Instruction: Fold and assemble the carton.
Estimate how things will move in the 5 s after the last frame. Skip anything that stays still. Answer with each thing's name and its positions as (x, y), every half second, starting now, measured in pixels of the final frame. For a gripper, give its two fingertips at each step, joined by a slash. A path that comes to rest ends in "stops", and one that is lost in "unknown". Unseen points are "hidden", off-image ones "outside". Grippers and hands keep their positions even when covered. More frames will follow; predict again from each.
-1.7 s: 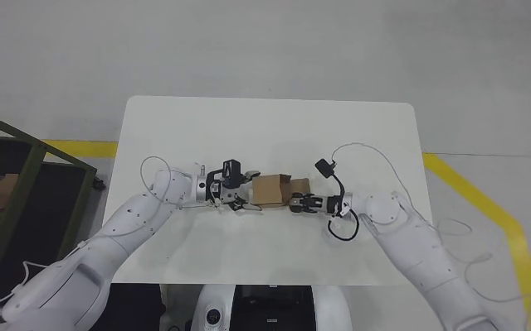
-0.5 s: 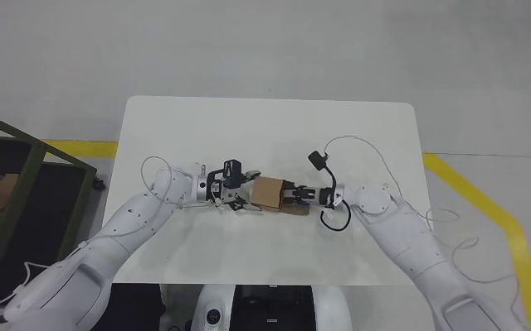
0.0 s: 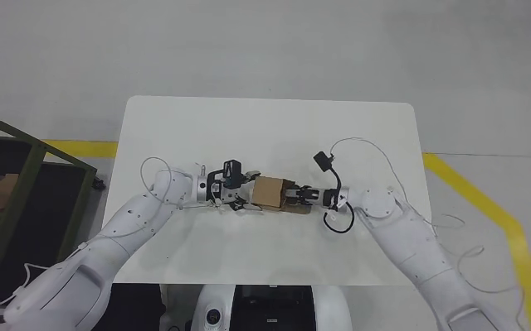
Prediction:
robot's right gripper: (284, 192)/(284, 192) (292, 201)/(292, 201) (282, 198)/(283, 198) (271, 196)/(272, 196) (288, 191)/(288, 191) (299, 179)/(299, 179) (281, 192)/(281, 192) (270, 191)/(270, 191) (271, 187)/(271, 187) (286, 184)/(286, 185) (292, 192)/(292, 192)

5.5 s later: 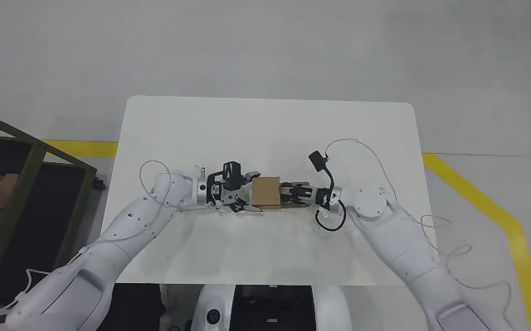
robot's right gripper: (277, 190)/(277, 190) (271, 190)/(271, 191) (275, 187)/(275, 187) (309, 181)/(309, 181) (303, 190)/(314, 193) (297, 191)/(308, 194) (292, 192)/(300, 196) (286, 192)/(293, 198) (278, 188)/(286, 194) (283, 188)/(291, 198) (281, 188)/(283, 196)

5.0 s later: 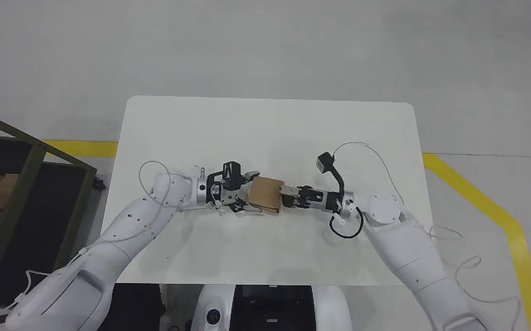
robot's left gripper: (259, 173)/(260, 213) (259, 173)/(260, 213) (259, 173)/(260, 213) (259, 173)/(260, 213) (258, 173)/(260, 213) (259, 174)/(261, 213) (259, 173)/(260, 213) (259, 173)/(260, 213) (259, 173)/(261, 213) (258, 171)/(260, 213) (250, 164)/(250, 214)
robot's right gripper: (281, 188)/(283, 196) (281, 190)/(283, 194) (282, 193)/(285, 197) (283, 195)/(284, 196) (285, 194)/(286, 195) (279, 192)/(281, 194) (278, 191)/(282, 194) (287, 193)/(288, 194) (281, 194)/(282, 194) (281, 192)/(281, 192) (291, 181)/(301, 184)

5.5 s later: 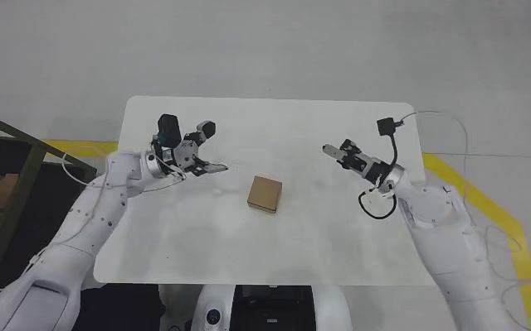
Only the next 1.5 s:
robot's left gripper: (214, 124)/(227, 170) (189, 98)/(209, 139) (180, 93)/(202, 134) (180, 93)/(202, 134)
robot's right gripper: (324, 148)/(336, 145) (348, 113)/(367, 110) (349, 108)/(369, 105) (349, 108)/(369, 105)

